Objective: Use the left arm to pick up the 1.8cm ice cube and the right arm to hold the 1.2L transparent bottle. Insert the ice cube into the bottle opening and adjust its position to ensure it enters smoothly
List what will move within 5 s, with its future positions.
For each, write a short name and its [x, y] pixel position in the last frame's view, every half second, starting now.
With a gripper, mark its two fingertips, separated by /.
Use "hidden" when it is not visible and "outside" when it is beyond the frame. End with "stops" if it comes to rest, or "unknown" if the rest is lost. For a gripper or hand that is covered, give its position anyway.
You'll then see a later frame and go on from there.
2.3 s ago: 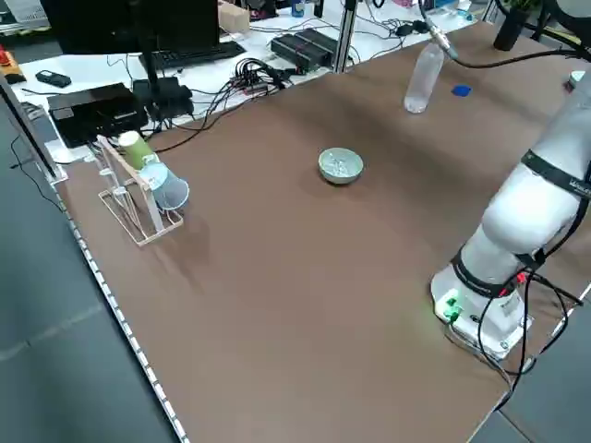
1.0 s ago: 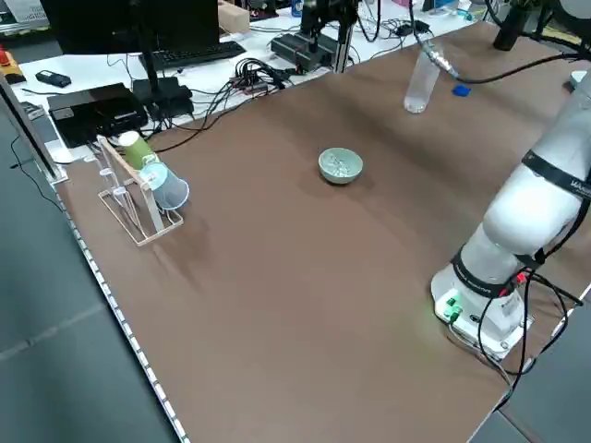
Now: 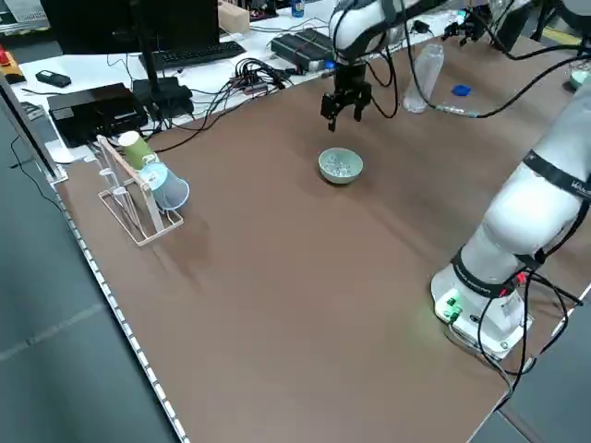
small clear ice cube: [341, 168] [341, 168] [341, 168] [341, 168] [341, 168] [341, 168] [341, 168] [341, 167] [341, 165] [342, 158] [344, 143]
left black gripper: [331, 130]/[358, 121] [331, 142]/[356, 132] [330, 154]/[354, 144] [329, 162]/[353, 152] [329, 168]/[352, 157] [331, 170]/[350, 161] [333, 172]/[348, 165] [334, 172]/[347, 167] [334, 169]/[346, 163] [335, 161]/[346, 156] [338, 145]/[349, 141]
right black gripper: [442, 39]/[461, 45] [437, 43]/[453, 60] [432, 48]/[446, 75] [426, 54]/[439, 85] [420, 61]/[432, 90] [418, 63]/[430, 92] [417, 65]/[430, 92] [417, 64]/[430, 92] [420, 62]/[430, 92] stops

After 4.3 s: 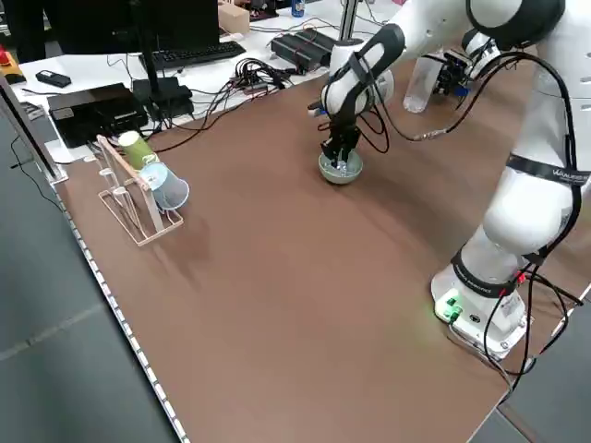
small clear ice cube: [341, 164] [343, 149] [346, 134] [371, 104] [401, 69] [432, 35] [435, 36] [438, 37] [439, 39] [438, 41] [437, 44]
left black gripper: [334, 167]/[345, 162] [337, 152]/[348, 147] [340, 136]/[350, 132] [366, 105]/[375, 102] [398, 70]/[406, 67] [429, 35]/[436, 32] [433, 36]/[439, 33] [436, 36]/[442, 34] [437, 38]/[443, 35] [437, 41]/[442, 38] [436, 44]/[442, 40]

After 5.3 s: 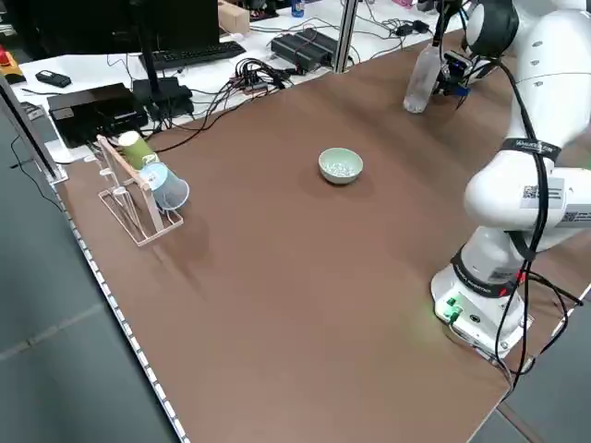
left black gripper: [435, 45]/[441, 42] [428, 46]/[438, 41] [417, 45]/[432, 38] [392, 36]/[411, 28] [373, 30]/[395, 21] [361, 29]/[389, 22] [357, 26]/[387, 19] [347, 20]/[377, 13] [334, 15]/[364, 7] [330, 15]/[360, 7] [326, 15]/[356, 7]
right black gripper: [422, 67]/[430, 92] [423, 65]/[431, 92] [425, 61]/[435, 87] [437, 46]/[451, 63] [444, 37]/[461, 49] outside outside outside outside outside outside

